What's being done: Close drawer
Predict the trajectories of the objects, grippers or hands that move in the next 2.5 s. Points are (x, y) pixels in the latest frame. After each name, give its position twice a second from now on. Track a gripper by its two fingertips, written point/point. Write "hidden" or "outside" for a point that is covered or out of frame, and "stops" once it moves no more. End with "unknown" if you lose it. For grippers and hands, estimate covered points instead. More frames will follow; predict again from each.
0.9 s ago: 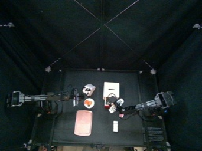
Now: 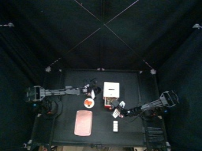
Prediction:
small drawer with red front: (111, 101) (111, 101) (111, 101) (111, 98) (111, 96) (111, 94)
left gripper: (101, 91)/(101, 89) (104, 88)/(104, 87) (108, 85)/(107, 84) stops
right gripper: (110, 107)/(111, 106) (110, 108)/(111, 107) (110, 109)/(110, 107) (110, 105)/(110, 103) (109, 103)/(110, 102) (109, 102)/(110, 100)

